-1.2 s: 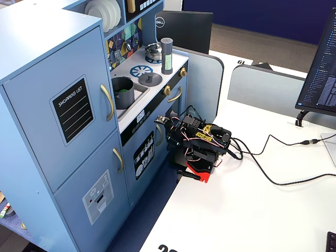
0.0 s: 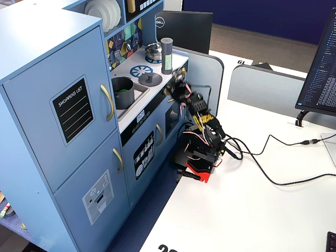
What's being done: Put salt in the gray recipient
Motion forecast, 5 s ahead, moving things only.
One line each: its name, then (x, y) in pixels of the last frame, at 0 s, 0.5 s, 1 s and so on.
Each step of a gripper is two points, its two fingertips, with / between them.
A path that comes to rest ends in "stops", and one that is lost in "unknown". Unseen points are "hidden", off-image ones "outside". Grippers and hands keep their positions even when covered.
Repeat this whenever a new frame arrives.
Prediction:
gray salt shaker: (167, 56) (167, 56) (167, 56) (164, 55) (150, 57) (130, 61) (113, 64) (110, 67) (110, 68) (117, 64) (142, 40)
black robot gripper: (165, 90)/(168, 89) (161, 65)/(174, 65) (157, 59)/(173, 58) (155, 55)/(167, 54) (143, 53)/(152, 57) (125, 53)/(129, 65) (110, 54)/(110, 71) (107, 57)/(108, 74) (107, 58)/(108, 75) (112, 56)/(115, 70) (135, 34)/(145, 42)

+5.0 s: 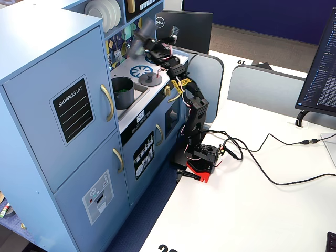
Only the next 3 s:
gray salt shaker: (142, 40) (163, 47) (165, 53) (166, 56) stops
black robot gripper: (135, 34)/(145, 42) (154, 46)/(166, 45) (156, 51)/(168, 50) (156, 56)/(171, 56) (159, 79)/(171, 79) (166, 118)/(168, 117) (167, 145)/(168, 144)

